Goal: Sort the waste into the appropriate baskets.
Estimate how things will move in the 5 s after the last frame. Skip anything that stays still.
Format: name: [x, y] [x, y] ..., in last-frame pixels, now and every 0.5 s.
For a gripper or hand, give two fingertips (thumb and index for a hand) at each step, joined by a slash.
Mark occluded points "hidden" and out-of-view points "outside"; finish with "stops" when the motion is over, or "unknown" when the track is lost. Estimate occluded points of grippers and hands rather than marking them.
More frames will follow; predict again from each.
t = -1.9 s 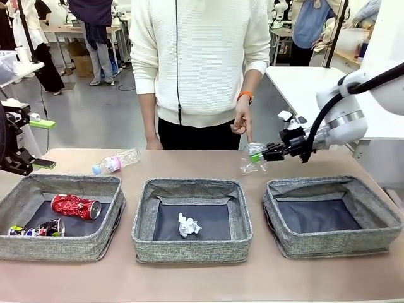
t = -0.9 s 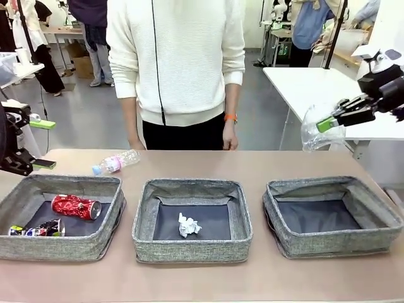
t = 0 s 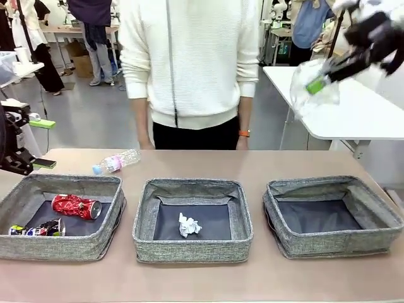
crushed clear plastic cup: [314, 88] [312, 83] [310, 79] [274, 78] [216, 84] [214, 92] [207, 93] [147, 69] [146, 70] [148, 71] [156, 70]
hand on the left: [154, 153]/[150, 161] [159, 153]/[154, 161] [163, 153]/[158, 161] stops
robot's right gripper: [310, 91]/[310, 92] [309, 89]/[310, 89] [309, 87]/[309, 87] [270, 79]/[270, 79] [203, 82]/[203, 82] [210, 89]/[209, 89] [213, 97]/[212, 97] [149, 64]/[148, 64] [148, 67]/[148, 66] [157, 66]/[156, 66] [167, 65]/[167, 64]

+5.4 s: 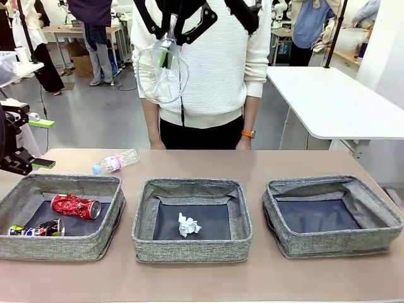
crushed clear plastic cup: [163, 70] [163, 70] [163, 70] [163, 70] [163, 70] [256, 115] [312, 153] [314, 179] [312, 204] [312, 222] [321, 221]
hand on the left: [165, 153]/[160, 161] [165, 153]/[160, 161] [165, 153]/[160, 161] [166, 153]/[161, 161] [166, 153]/[161, 161] [166, 153]/[161, 161] [165, 153]/[160, 161] [165, 153]/[160, 161] [165, 153]/[160, 161] [164, 153]/[158, 161] [154, 153]/[149, 161]
hand on the right: [236, 151]/[241, 159] [238, 140]/[242, 146] [241, 128]/[244, 134] [275, 131]/[301, 152] [275, 131]/[300, 153] [275, 132]/[300, 154] [276, 132]/[300, 154] [277, 132]/[300, 155] [277, 133]/[299, 155] [270, 132]/[288, 152] [240, 132]/[237, 135]
robot's right gripper: [166, 66]/[165, 66] [166, 66]/[165, 66] [166, 66]/[165, 66] [166, 66]/[165, 66] [166, 66]/[165, 66] [238, 92]/[237, 92] [330, 172]/[329, 172] [317, 190]/[317, 190] [327, 194]/[307, 179] [328, 194]/[306, 178] [332, 193]/[304, 172]

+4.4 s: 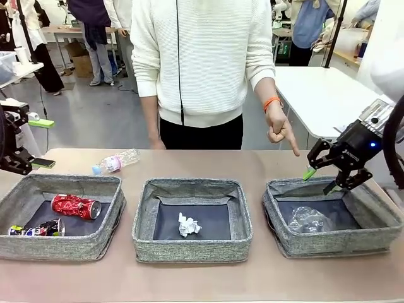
crushed clear plastic cup: [310, 223] [319, 221] stops
hand on the left: [165, 153]/[160, 161] [156, 153]/[151, 161] [147, 153]/[143, 161] [142, 153]/[139, 160] [145, 152]/[141, 160] [152, 152]/[148, 159] [159, 151]/[154, 159] [156, 139]/[144, 148] [151, 124]/[130, 134] stops
hand on the right: [276, 133]/[298, 155] [246, 132]/[247, 138] [228, 144]/[227, 148] [222, 152]/[226, 159] [223, 152]/[228, 160] [226, 152]/[231, 160] [230, 153]/[235, 160] stops
robot's left gripper: [53, 128]/[54, 163] [53, 128]/[54, 163] [53, 128]/[54, 163] [53, 128]/[54, 163] [53, 128]/[54, 163] [53, 128]/[54, 163] [53, 128]/[54, 163] [53, 128]/[54, 163] [53, 128]/[54, 163] [57, 131]/[54, 165] [103, 144]/[83, 154]
robot's right gripper: [326, 194]/[307, 179] [333, 193]/[304, 173] [322, 168]/[297, 138] [323, 127]/[323, 73] [334, 159]/[329, 117] [333, 156]/[331, 111] stops

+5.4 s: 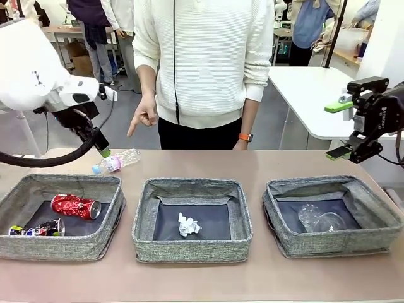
clear plastic bottle with blue cap: [117, 162] [117, 162] [117, 162] [117, 162] [117, 162] [118, 162] [118, 162] [117, 161] [114, 155] [104, 128] [106, 160]
hand on the left: [150, 124]/[128, 136] [151, 125]/[129, 137] [151, 126]/[130, 136] [153, 126]/[133, 138] [154, 127]/[134, 138] [155, 127]/[136, 139] [155, 127]/[137, 140] [155, 127]/[137, 139] [157, 128]/[143, 139] [164, 136]/[167, 140] [147, 152]/[142, 160]
hand on the right: [232, 153]/[237, 161] [233, 153]/[237, 161] [233, 153]/[237, 161] [233, 153]/[237, 161] [234, 153]/[238, 161] [234, 153]/[238, 161] [233, 153]/[238, 161] [232, 153]/[237, 160] [231, 152]/[235, 160] [228, 152]/[232, 160] [218, 151]/[223, 158]
robot's left gripper: [107, 155]/[91, 144] [104, 153]/[91, 137] [111, 150]/[98, 135] [111, 149]/[102, 137] [117, 160]/[110, 149] [118, 165]/[113, 155] [119, 166]/[115, 159] [120, 166]/[117, 161] [118, 164]/[115, 161] [112, 130]/[102, 132] [117, 161]/[106, 163]

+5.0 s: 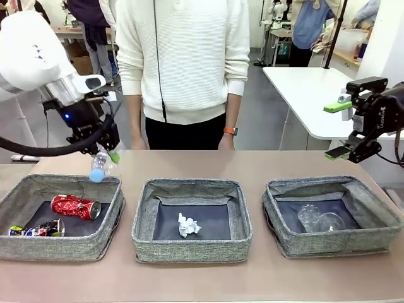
clear plastic bottle with blue cap: [106, 160] [110, 150] [147, 123] [185, 89] [189, 59] [179, 33] stops
hand on the left: [147, 152]/[142, 160] [148, 152]/[143, 160] [148, 153]/[143, 160] [155, 153]/[150, 160] [163, 153]/[158, 161] stops
hand on the right: [218, 151]/[223, 158] [218, 151]/[222, 159] [219, 151]/[224, 159] [227, 152]/[231, 159] [235, 152]/[239, 160] [237, 153]/[242, 160] [237, 150]/[241, 157] [235, 141]/[239, 146] [236, 134]/[241, 140] [241, 129]/[246, 136] [264, 144]/[283, 158]
robot's left gripper: [117, 161]/[106, 163] [119, 151]/[107, 153] [154, 123]/[134, 127] [206, 87]/[184, 94] [201, 62]/[178, 69] [193, 42]/[170, 48] stops

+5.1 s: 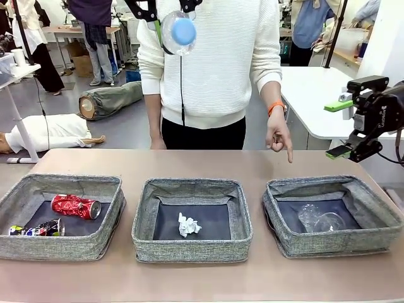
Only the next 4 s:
crushed clear plastic cup: [320, 220] [320, 220] [320, 220] [320, 220] [320, 220] [320, 220] [325, 220] [349, 221] [359, 222]
clear plastic bottle with blue cap: [179, 32] [179, 32] [182, 51] [199, 145] [241, 154] [284, 163] [318, 177] [317, 207] [316, 219]
hand on the left: [166, 153]/[161, 160] [166, 153]/[161, 160] [166, 153]/[161, 160] [166, 153]/[161, 161] [166, 153]/[161, 161] [166, 153]/[161, 161] [165, 153]/[160, 160] [163, 153]/[158, 160] [158, 153]/[153, 161]
hand on the right: [268, 147]/[291, 162] [266, 147]/[292, 163] [266, 148]/[292, 164] [267, 149]/[293, 165] [268, 148]/[293, 164] [268, 146]/[292, 163] [268, 145]/[292, 162] [266, 142]/[290, 160] [241, 136]/[246, 145]
robot's left gripper: [192, 41]/[169, 47] [192, 41]/[169, 47] [193, 42]/[170, 48] [213, 136]/[192, 137] [286, 192]/[268, 192] [329, 167]/[311, 167] [336, 166]/[311, 166] [345, 161]/[305, 162] [342, 155]/[302, 157]
robot's right gripper: [333, 154]/[330, 110] [333, 154]/[330, 110] [333, 154]/[330, 110] outside outside outside stops

